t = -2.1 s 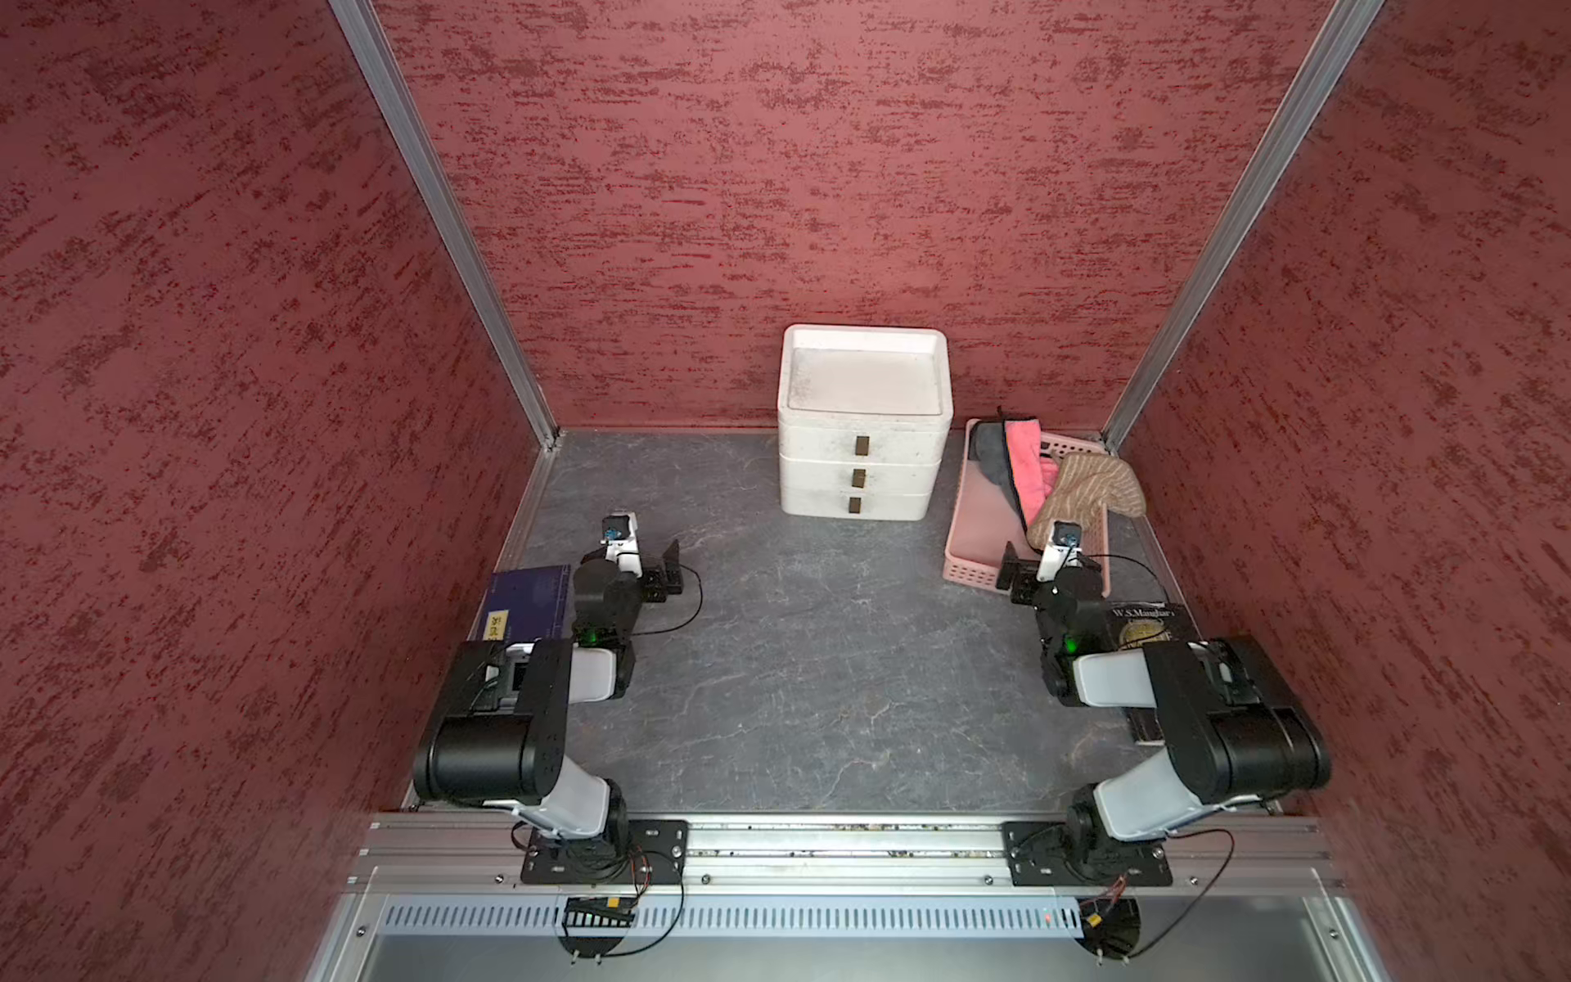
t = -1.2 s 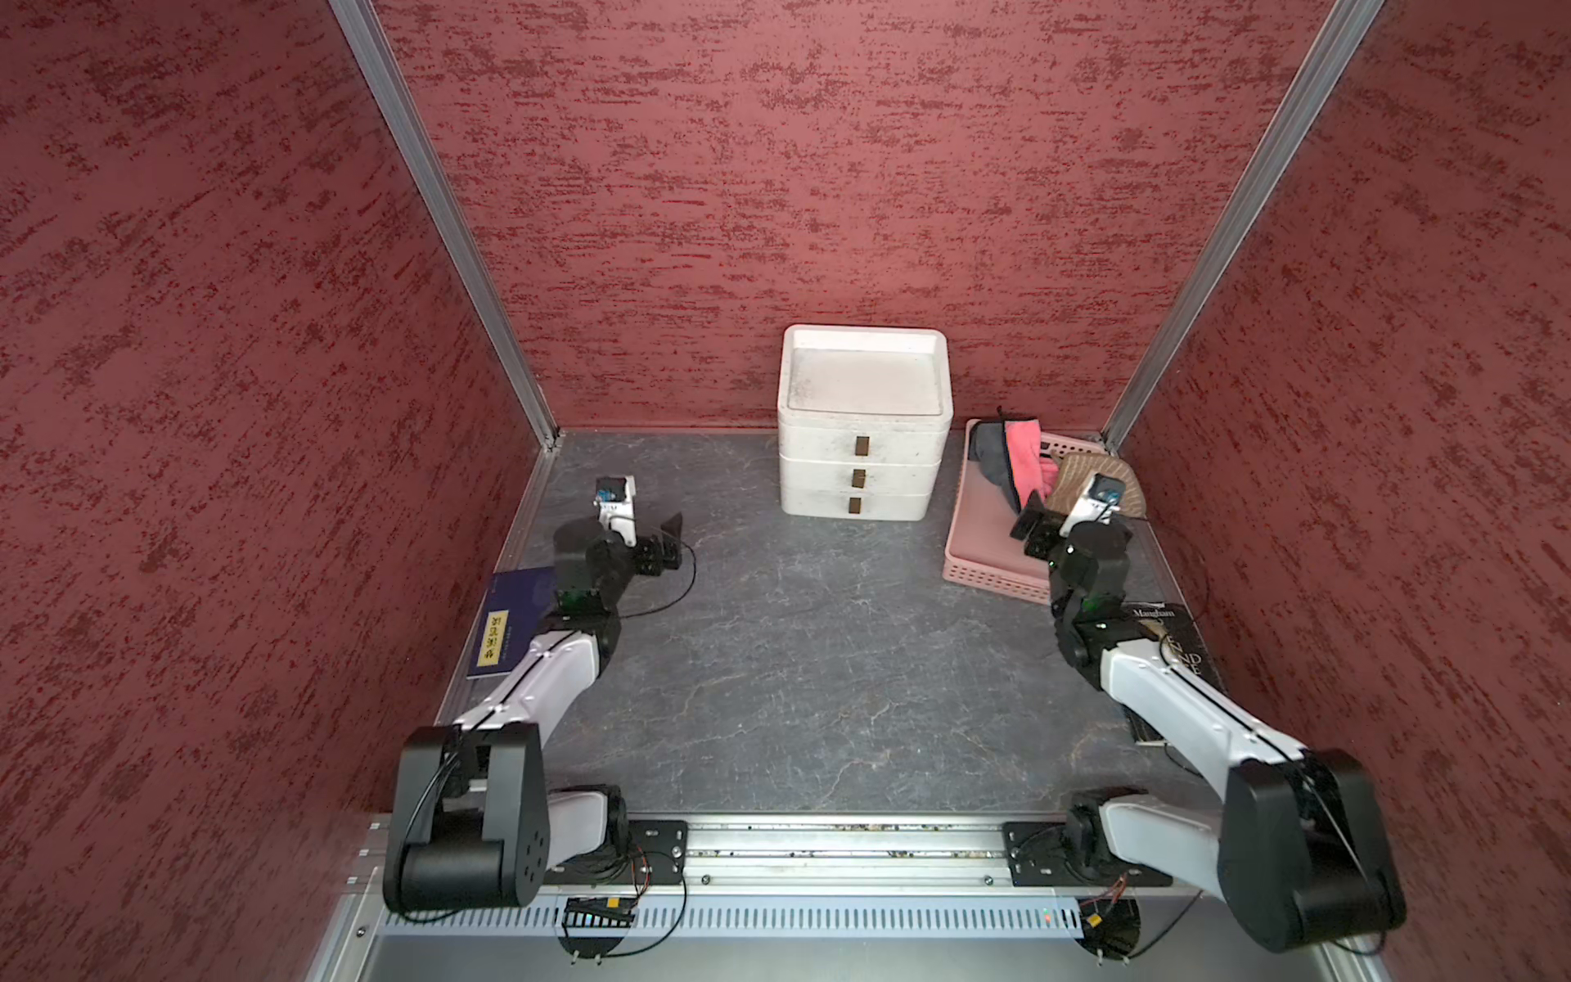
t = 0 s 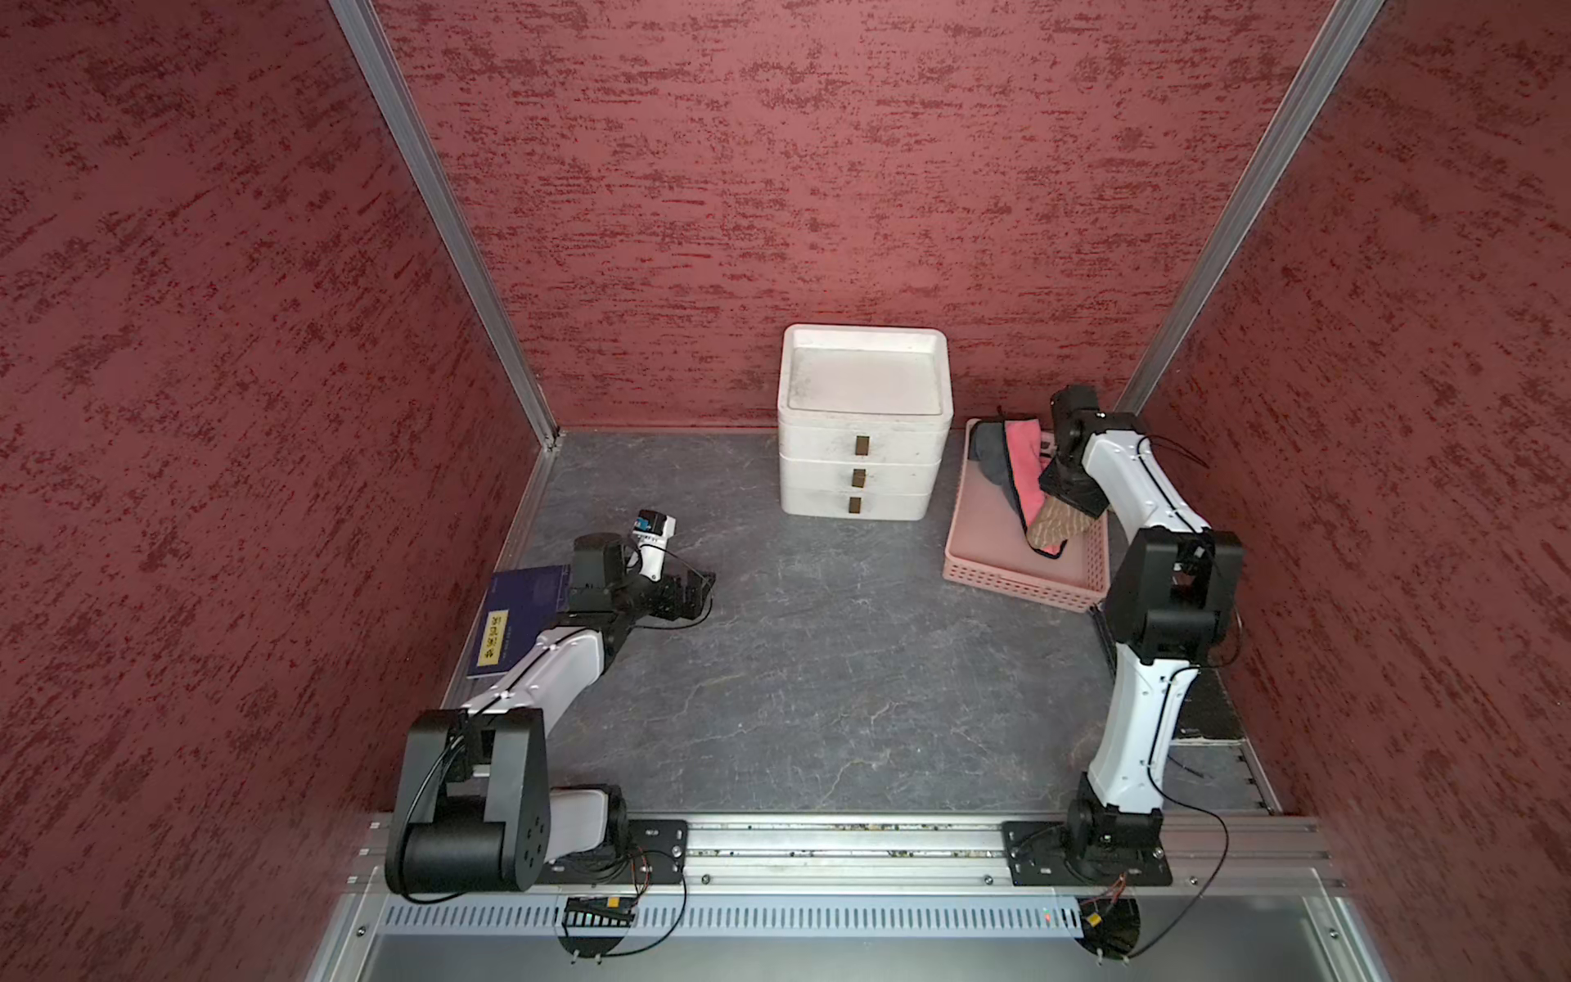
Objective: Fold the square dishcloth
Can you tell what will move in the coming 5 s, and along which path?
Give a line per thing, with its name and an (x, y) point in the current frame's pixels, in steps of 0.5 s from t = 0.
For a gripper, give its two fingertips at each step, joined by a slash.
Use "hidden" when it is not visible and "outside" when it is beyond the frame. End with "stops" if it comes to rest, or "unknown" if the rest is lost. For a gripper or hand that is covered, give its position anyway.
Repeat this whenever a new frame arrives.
pink and grey dishcloth: (1014, 474) (1014, 474) (1014, 474) (1014, 474) (1011, 473) (998, 474) (895, 518) (770, 584) (799, 617) stops
robot's left gripper: (664, 566)/(713, 577) (666, 572)/(715, 583) (665, 573)/(715, 584) (666, 573)/(715, 584) (667, 575)/(716, 587) (668, 571)/(717, 585) (676, 570)/(721, 593) (656, 570)/(701, 596) (722, 653)/(743, 695) (759, 660)/(761, 705) (755, 667)/(755, 669)
robot's right gripper: (1067, 493)/(1097, 508) (1031, 491)/(1054, 505) (1016, 507)/(1042, 523) (1019, 490)/(1041, 506) (1020, 505)/(1022, 506) (1029, 446)/(1031, 447) (906, 456)/(909, 457) (795, 568)/(797, 568) (839, 579)/(869, 584) (873, 640)/(913, 642) (864, 613)/(864, 613)

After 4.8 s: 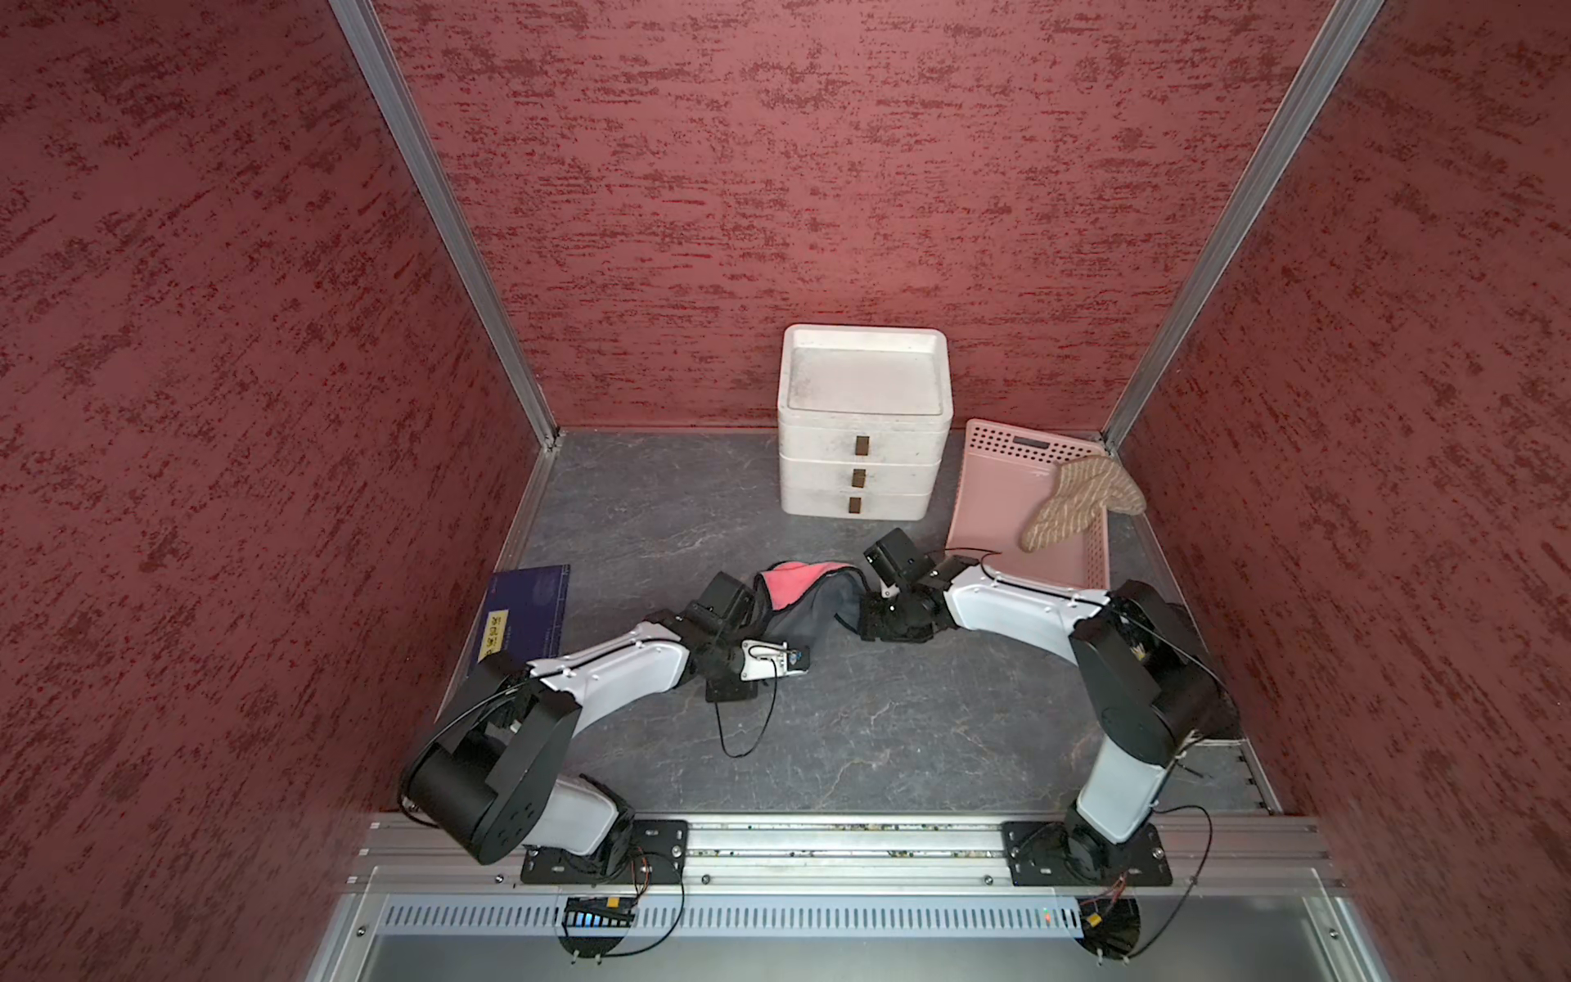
pink and grey dishcloth: (805, 611) (797, 622) (789, 632) (781, 636) (779, 634) (777, 636) (775, 651) stops
robot's left gripper: (758, 674)/(758, 675) (733, 662)/(733, 664) (706, 701)/(706, 703) (708, 698)/(708, 733) (703, 708)/(701, 749) (699, 717)/(699, 719) (685, 709)/(685, 711) (686, 623)/(687, 626) (692, 585)/(693, 587) (690, 720)/(690, 723) (694, 685)/(695, 688)
robot's right gripper: (860, 628)/(890, 629) (867, 608)/(868, 608) (861, 571)/(887, 567) (852, 642)/(894, 628) (827, 696)/(860, 675) (827, 685)/(829, 683) (849, 724)/(850, 722) (855, 623)/(857, 623) (873, 595)/(875, 594) (867, 734)/(869, 733) (857, 690)/(858, 690)

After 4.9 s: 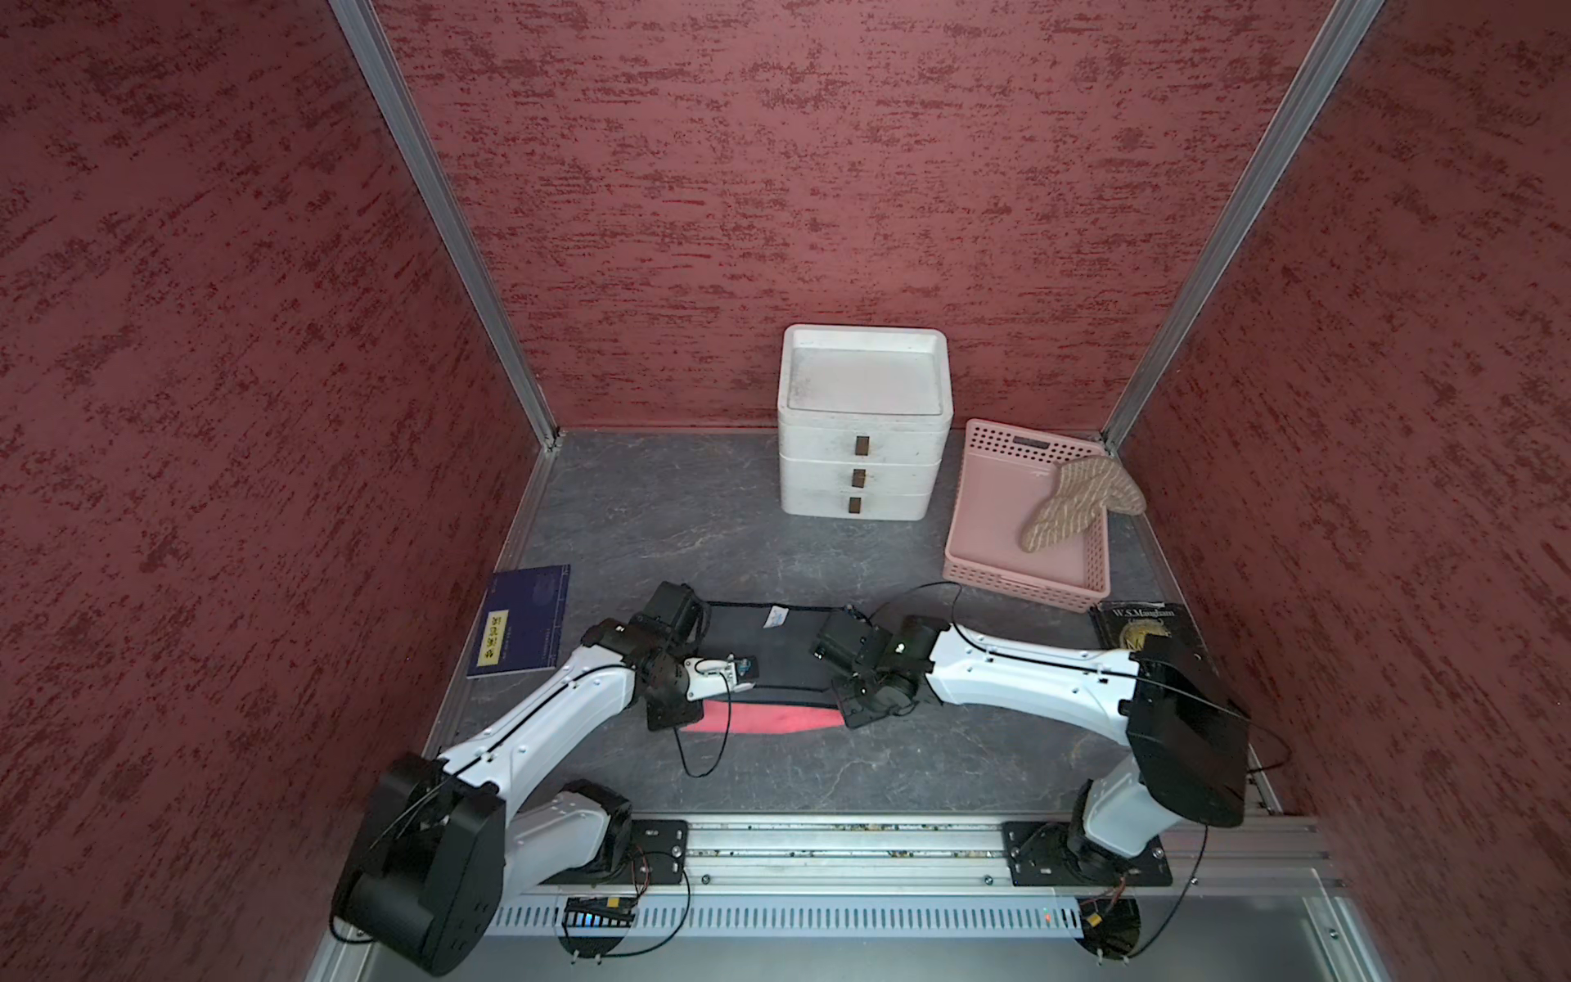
pink and grey dishcloth: (776, 665) (783, 653) (786, 653) (792, 654) (802, 655) (799, 653) (796, 651) (814, 652) (831, 656) (834, 673) (820, 712)
robot's left gripper: (693, 700)/(693, 703) (697, 638)/(701, 654) (685, 587)/(698, 630) (703, 614)/(713, 655) (713, 582)/(724, 622) (730, 538)/(750, 587) (786, 685)/(782, 746) (834, 723)/(819, 781) (854, 728)/(843, 772) (804, 751)/(802, 761) (772, 767)/(769, 778)
robot's right gripper: (859, 702)/(861, 701) (852, 651)/(856, 650) (853, 597)/(895, 588) (829, 636)/(856, 633) (851, 692)/(864, 689) (804, 626)/(813, 626) (767, 603)/(772, 603) (814, 608)/(815, 608) (830, 609)/(831, 609) (836, 635)/(837, 635) (789, 717)/(791, 717)

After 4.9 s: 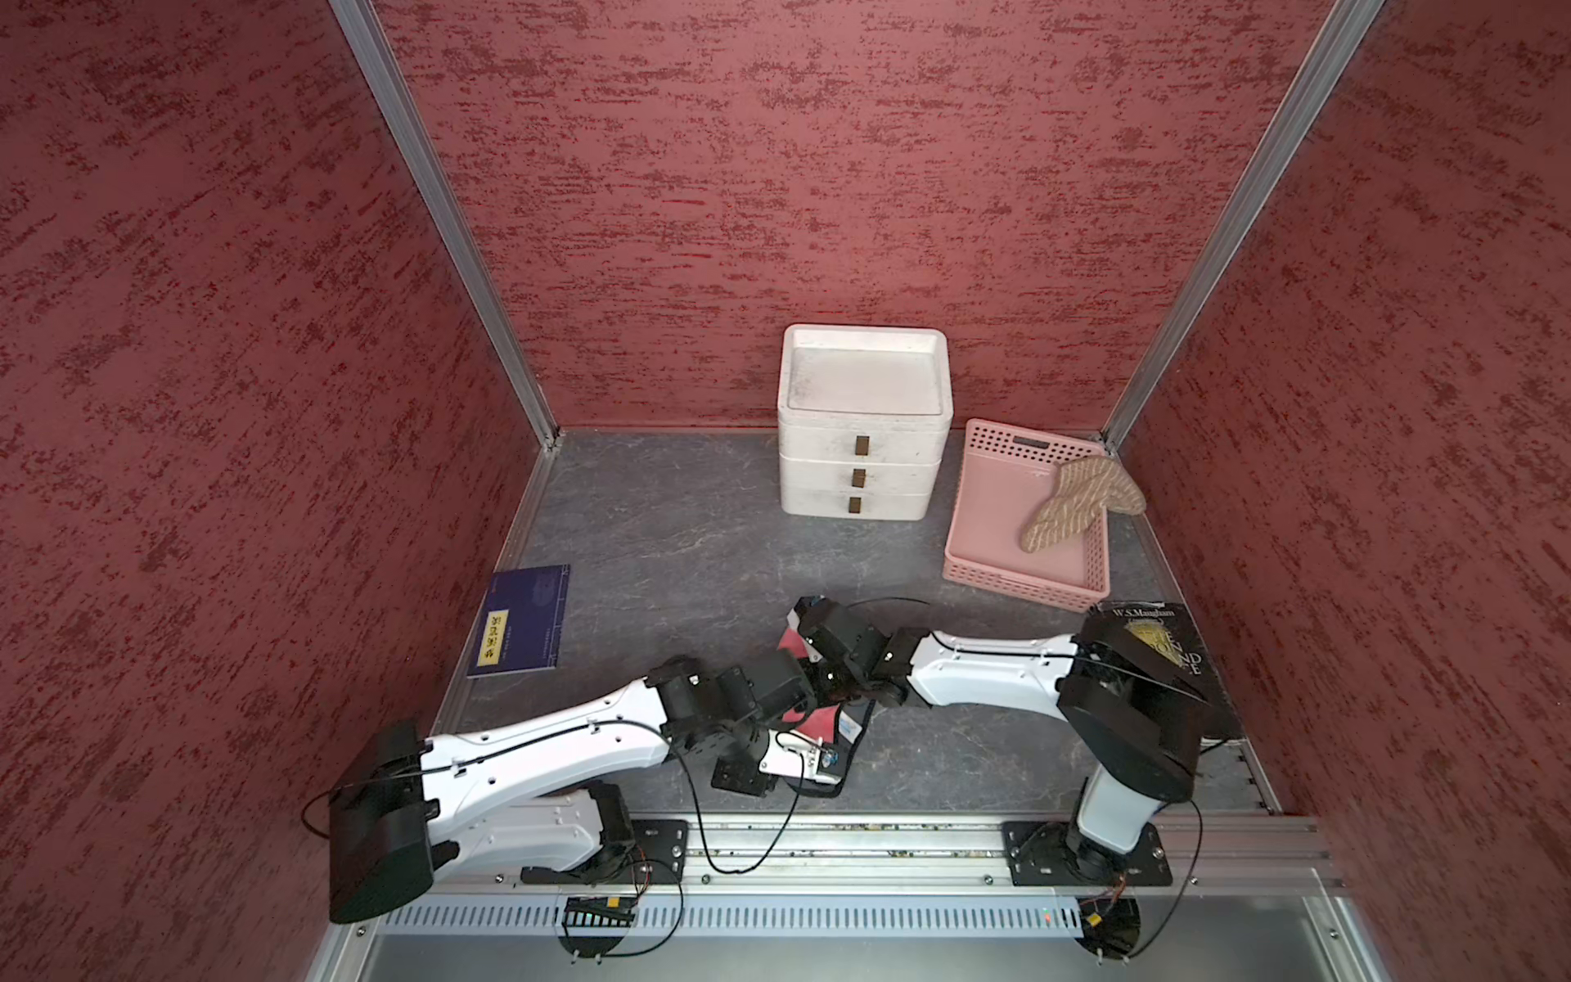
pink and grey dishcloth: (820, 712) (819, 713) (818, 714) (817, 714) (814, 717) (810, 713) (804, 710) (798, 712) (798, 719) (714, 641) (714, 638)
robot's left gripper: (778, 764)/(775, 775) (782, 757)/(778, 770) (831, 681)/(828, 694) (846, 613)/(842, 651) (827, 637)/(829, 659) (832, 640)/(834, 658) (784, 611)/(790, 642) (764, 600)/(777, 637) (796, 674)/(801, 712) (705, 609)/(718, 640) (678, 577)/(695, 606)
robot's right gripper: (786, 692)/(787, 692) (824, 696)/(825, 696) (896, 654)/(897, 654) (910, 686)/(912, 686) (835, 707)/(837, 707) (827, 713)/(828, 714) (798, 724)/(799, 724) (826, 608)/(852, 611) (1004, 501)/(1055, 529) (1036, 509)/(1076, 535) (1023, 522)/(1049, 546)

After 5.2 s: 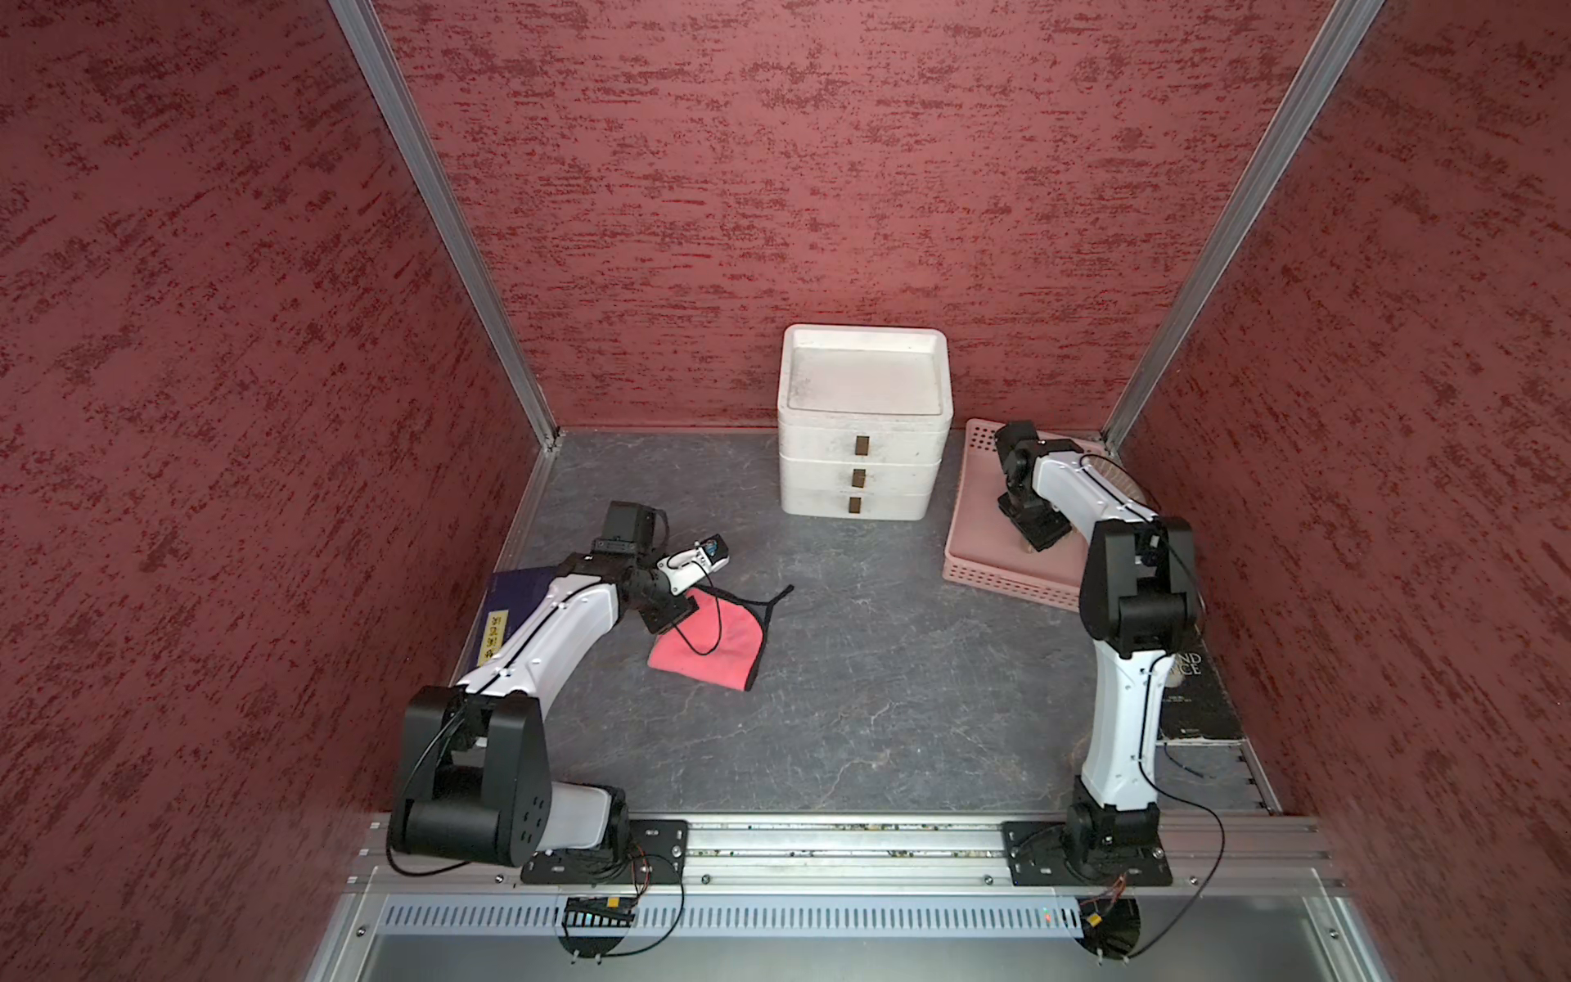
pink and grey dishcloth: (714, 638) (714, 638) (705, 634) (684, 624) (663, 615) stops
brown striped dishcloth: (1083, 496) (1083, 496) (1030, 512) (919, 547) (808, 582) (823, 687) (834, 706) (833, 668) (831, 623) (829, 614) (823, 640)
robot's left gripper: (676, 580)/(693, 610) (677, 588)/(693, 619) (706, 611)/(717, 643) (667, 588)/(680, 615) (671, 544)/(701, 588) (743, 627)/(757, 664) (786, 633)/(796, 669) (798, 655)/(802, 669) (785, 610)/(785, 611) (765, 549)/(765, 550) (755, 725)/(755, 726)
robot's right gripper: (1032, 520)/(1053, 544) (1030, 526)/(1036, 533) (1033, 480)/(1034, 481) (947, 456)/(949, 457) (827, 532)/(828, 532) (872, 683)/(873, 682) (891, 700)/(893, 700) (896, 702)/(897, 702) (903, 666)/(905, 666) (904, 592)/(908, 594) (905, 652)/(947, 665)

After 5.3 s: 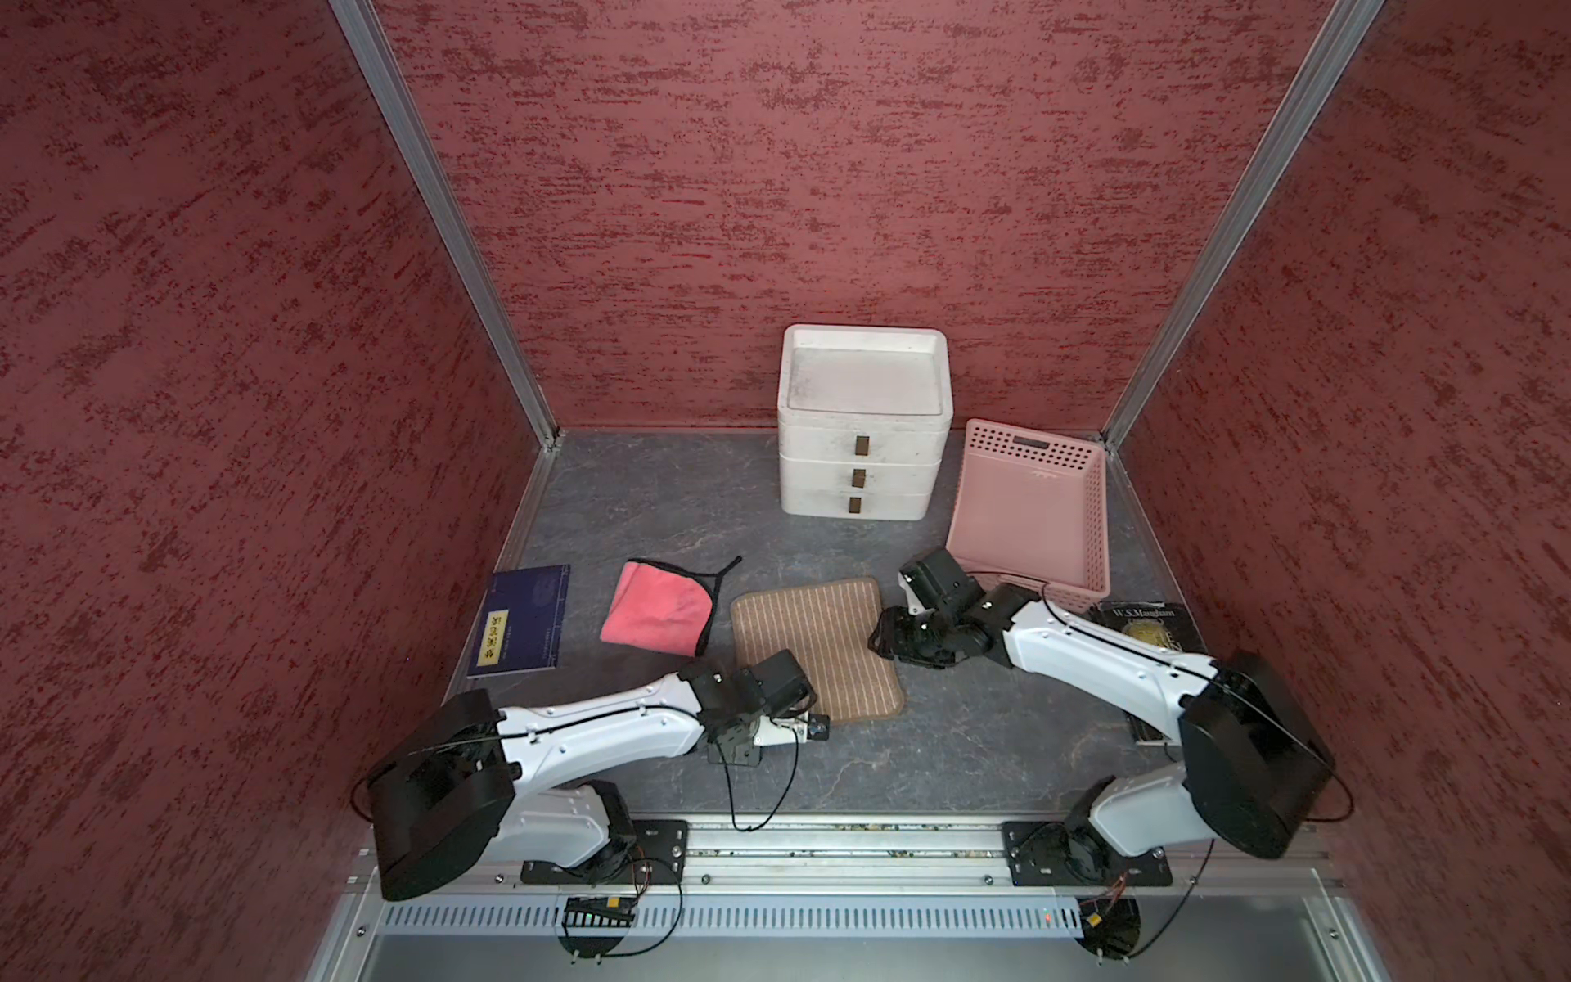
robot's left gripper: (746, 721)/(746, 722) (743, 708)/(743, 709) (742, 709)/(742, 710) (741, 711)/(741, 712) (754, 746)/(754, 747) (753, 682)/(753, 683) (748, 651)/(748, 652) (744, 601)/(749, 638) (782, 607)/(787, 642) (773, 600)/(779, 632) (793, 548)/(802, 584)
robot's right gripper: (868, 646)/(896, 652) (880, 726)/(919, 726) (886, 720)/(904, 722) (892, 707)/(893, 707) (921, 725)/(921, 725) (908, 679)/(909, 680) (903, 640)/(904, 641) (883, 588)/(921, 595) (865, 619)/(867, 620) (882, 644)/(882, 644) (862, 704)/(863, 705)

